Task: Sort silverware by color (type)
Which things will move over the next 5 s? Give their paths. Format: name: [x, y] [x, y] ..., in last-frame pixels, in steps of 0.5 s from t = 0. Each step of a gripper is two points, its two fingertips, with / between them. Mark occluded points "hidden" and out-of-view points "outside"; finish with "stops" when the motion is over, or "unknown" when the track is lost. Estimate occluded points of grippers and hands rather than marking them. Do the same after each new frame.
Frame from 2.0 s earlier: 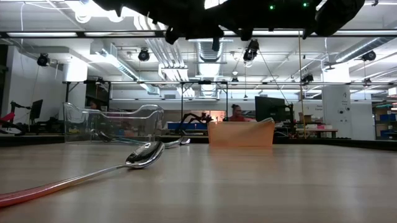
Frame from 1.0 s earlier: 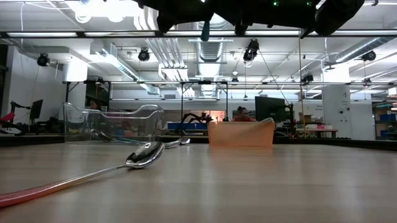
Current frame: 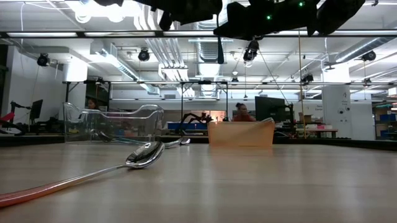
teal-handled spoon: [219, 31] [219, 32] [218, 34] [218, 38] [216, 43] [215, 44] [216, 42] [215, 43] [214, 43] [202, 42] [178, 56]
robot's left gripper: [211, 15]/[216, 11] [216, 16]/[222, 12] [217, 19]/[222, 16] [217, 19]/[222, 16] [213, 16]/[217, 14] [215, 11]/[216, 9] [210, 15]/[210, 15] [204, 18]/[204, 18] [203, 19]/[203, 19] [190, 11]/[193, 10] outside
robot's right gripper: [213, 33]/[213, 33] [213, 34]/[213, 34] [213, 35]/[213, 35] [212, 40]/[212, 40] [210, 41]/[210, 41] [209, 45]/[209, 45] [208, 42]/[209, 43] [209, 42]/[211, 42] [208, 45]/[208, 45] [206, 46]/[206, 46] [179, 62]/[179, 62]

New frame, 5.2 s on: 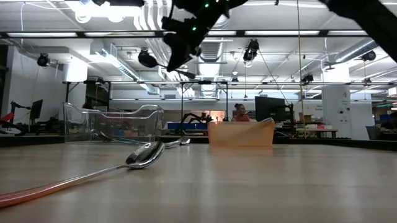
teal-handled spoon: [166, 66] [166, 76] [178, 74] [175, 69] [175, 65] [172, 66] [161, 71] [136, 86] [126, 102] [125, 110] [124, 113]
robot's left gripper: [141, 4]/[143, 3] [133, 36]/[134, 36] [147, 47]/[147, 47] [149, 64]/[149, 66] [152, 65]/[152, 65] [150, 66]/[150, 66] [140, 68]/[140, 68] [107, 72]/[107, 72] [104, 94]/[104, 94] [109, 95]/[109, 95] [104, 101]/[104, 101]
robot's right gripper: [169, 72]/[169, 72] [164, 81]/[164, 81] [180, 75]/[180, 76] [176, 73]/[176, 73] [175, 72]/[175, 72] [167, 68]/[169, 70] [171, 57]/[175, 59] [204, 35]/[205, 40] [207, 17]/[206, 25] [209, 38]/[209, 44] [223, 67]/[221, 70]

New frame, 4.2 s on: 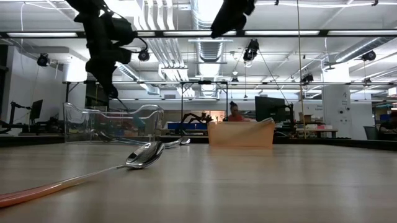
teal-handled spoon: [125, 108] [125, 111] [124, 114] [124, 118] [126, 120] [125, 122] [118, 134] [117, 137] stops
robot's left gripper: [107, 93]/[107, 93] [105, 100]/[105, 100] [103, 101]/[103, 101] [104, 103]/[104, 103] [106, 106]/[106, 106] [106, 106]/[106, 106] [105, 106]/[107, 105] [105, 106]/[107, 105] [105, 106]/[107, 105] [128, 94]/[129, 94] [147, 77]/[147, 76]
robot's right gripper: [212, 29]/[212, 36] [211, 42]/[210, 47] [228, 79]/[225, 81] [229, 80]/[225, 81] [230, 81]/[226, 82] [230, 81]/[226, 82] [230, 81]/[226, 82] [230, 81]/[226, 82] [230, 81]/[226, 82] [222, 70]/[221, 74] [220, 74]/[223, 80]

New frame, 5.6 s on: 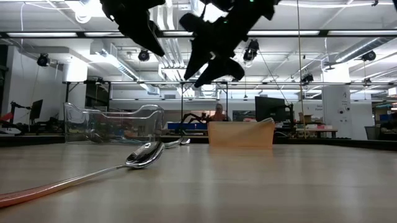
gray-handled spoon: [176, 143] [176, 143] [176, 143] [176, 143] [178, 143] [185, 143] [183, 143] [178, 143] [181, 143] stops
robot's left gripper: [161, 54]/[160, 53] [147, 11]/[146, 10] [133, 14]/[132, 13] [130, 11]/[129, 10] [131, 10]/[130, 9] [131, 9]/[130, 8] [134, 11]/[133, 10] [134, 11]/[133, 10] [134, 11]/[133, 10] [128, 7]/[127, 6] [127, 7]/[126, 6]
robot's right gripper: [187, 79]/[195, 86] [167, 109]/[179, 113] [159, 130]/[171, 131] [168, 134]/[179, 134] [175, 150]/[186, 149] [193, 148]/[203, 145] [193, 149]/[199, 147] [211, 147]/[211, 147] [238, 136]/[239, 136] [185, 127]/[186, 127] [188, 141]/[199, 139]

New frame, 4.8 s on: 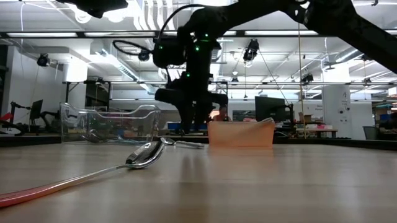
gray-handled spoon: [182, 143] [182, 143] [187, 144] [208, 144] [221, 146] [221, 147] [221, 147] [223, 135] [225, 108] [226, 89] [230, 95]
robot's right gripper: [188, 133]/[196, 132] [193, 147]/[203, 145] [200, 149]/[203, 149] [246, 144]/[249, 143] [257, 146]/[261, 143] [243, 138]/[251, 133] [215, 151]/[225, 147] [219, 152]/[220, 152] [234, 108]/[235, 108] [224, 89]/[225, 89] [232, 97]/[232, 97]

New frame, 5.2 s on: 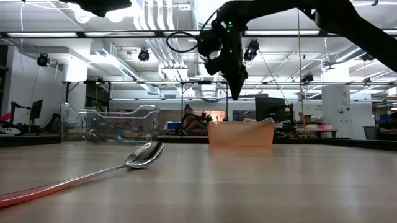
gray-handled spoon: [233, 98] [244, 108] [257, 115] [254, 116] [251, 118] [248, 123] hidden hidden hidden hidden hidden
robot's left gripper: [130, 5]/[129, 4] [130, 6]/[129, 5] [131, 7]/[130, 6] [131, 7]/[130, 6] [131, 7]/[130, 6] [131, 7]/[130, 6] [131, 7]/[130, 6] [128, 39]/[128, 37] [123, 62]/[123, 58] [125, 43]/[126, 36] [119, 107]/[121, 103]
robot's right gripper: [236, 99]/[236, 100] [245, 110]/[245, 110] [258, 118]/[258, 117] [256, 118]/[256, 118] [251, 120]/[251, 120] [251, 125]/[251, 125] [249, 122]/[251, 121] [219, 81]/[221, 82] [209, 50]/[211, 54] [219, 64]/[220, 66] [225, 77]/[225, 78]

